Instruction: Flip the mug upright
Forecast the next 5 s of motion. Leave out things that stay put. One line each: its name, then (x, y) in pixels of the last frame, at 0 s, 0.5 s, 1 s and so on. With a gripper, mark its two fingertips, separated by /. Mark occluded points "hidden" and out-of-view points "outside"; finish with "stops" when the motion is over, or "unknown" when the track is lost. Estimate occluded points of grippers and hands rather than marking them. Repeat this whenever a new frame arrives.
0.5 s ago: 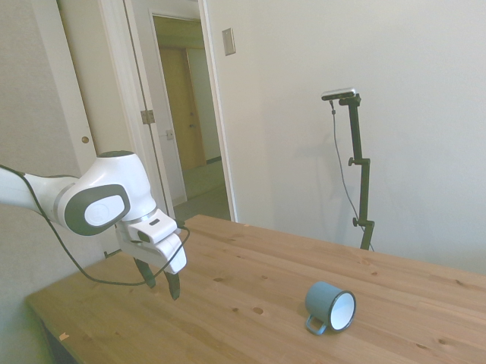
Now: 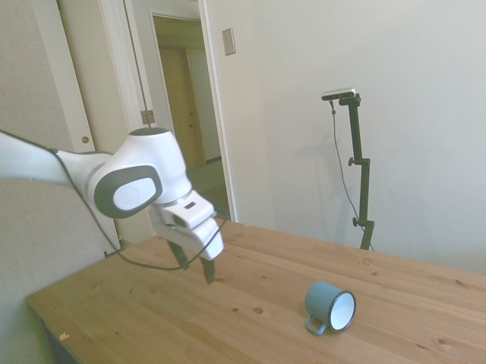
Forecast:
blue enamel mug: (330, 307) (330, 307) (330, 307) (330, 307) (330, 307) (330, 307) (330, 307) (330, 307) (328, 306) (327, 305) (320, 302)
gripper: (209, 280)/(187, 267) (284, 271)/(255, 252) (344, 278)/(308, 254) (394, 303)/(355, 274) (381, 306)/(346, 278) (354, 308)/(325, 279) (341, 307)/(316, 278) (333, 300)/(310, 270) (331, 298)/(308, 269) (332, 300)/(309, 270) (326, 294)/(313, 278)

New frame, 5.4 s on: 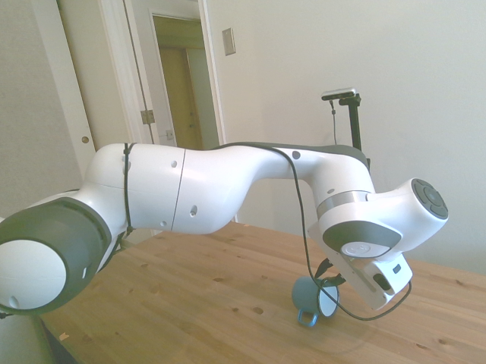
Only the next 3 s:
blue enamel mug: (315, 299) (323, 298) (330, 297) (337, 298) (339, 302) (339, 301) (345, 306)
gripper: (323, 284)/(319, 279) (324, 270)/(324, 270) (323, 271)/(323, 271) (324, 282)/(324, 282) (324, 284)/(324, 284) (327, 280)/(325, 280) (335, 275)/(318, 271)

